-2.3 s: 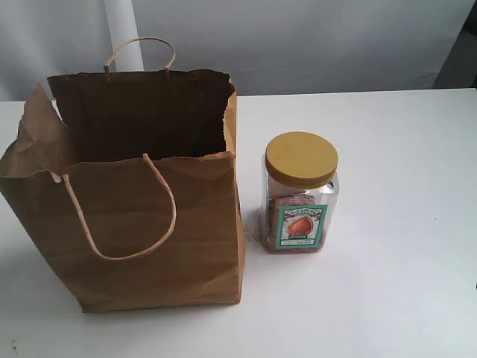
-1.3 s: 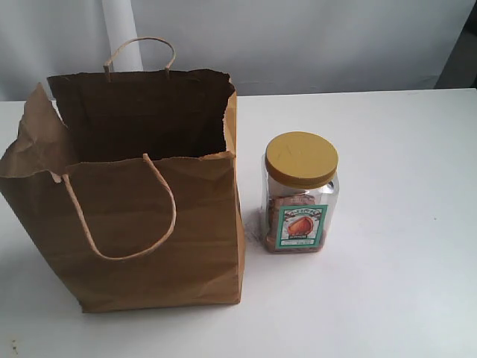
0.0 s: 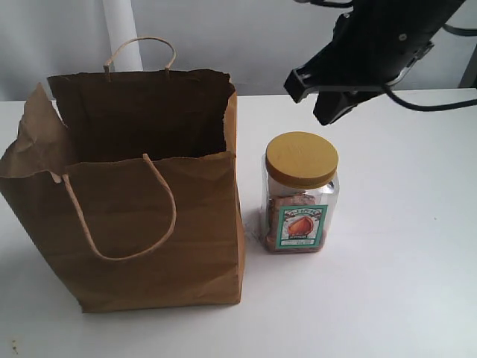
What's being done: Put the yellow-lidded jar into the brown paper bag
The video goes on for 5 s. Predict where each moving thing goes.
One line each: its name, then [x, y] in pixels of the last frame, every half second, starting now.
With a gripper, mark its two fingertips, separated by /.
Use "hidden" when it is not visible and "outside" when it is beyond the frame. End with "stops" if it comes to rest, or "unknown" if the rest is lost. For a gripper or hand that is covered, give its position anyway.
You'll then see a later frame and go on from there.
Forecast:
yellow-lidded clear jar: [300, 192] [300, 192] [300, 192] [300, 192] [300, 192] [300, 192] [300, 192] [300, 192] [298, 181] [294, 154] [289, 127]
robot's right gripper: [322, 113]/[322, 113] [303, 134]/[327, 123] [284, 144]/[347, 114] [278, 134]/[342, 105] [267, 142]/[328, 109] [266, 158]/[324, 125] [265, 170]/[322, 138] [265, 173]/[321, 142] [265, 175]/[321, 143] [267, 171]/[319, 144] [259, 97]/[320, 73]

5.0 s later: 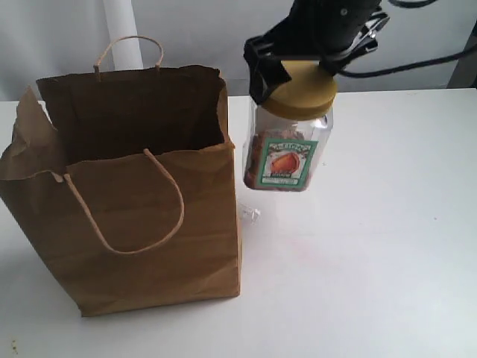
yellow-lidded clear jar: [289, 127] [367, 46] [334, 24] [241, 14] [139, 37] [116, 75] [136, 114] [145, 140] hidden hidden hidden
robot's right gripper: [259, 97]/[320, 73] outside outside outside outside outside [76, 74]/[141, 28] [98, 143]/[151, 98] [111, 176]/[159, 134] [116, 187]/[163, 145] [113, 185]/[161, 145]

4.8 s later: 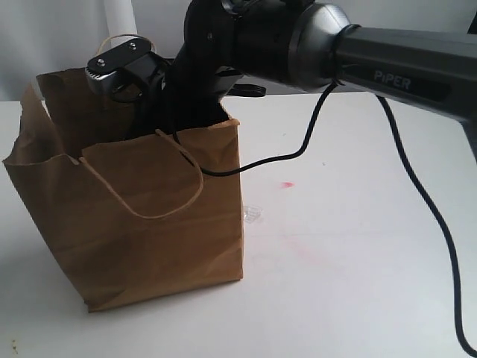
robot's right gripper: [113, 185]/[161, 145] [112, 186]/[162, 147] [112, 193]/[164, 153] [94, 163]/[154, 124] [77, 77]/[139, 51] [163, 49]/[163, 49] [337, 116]/[337, 116] [421, 199]/[421, 199] [410, 251]/[410, 251] outside outside

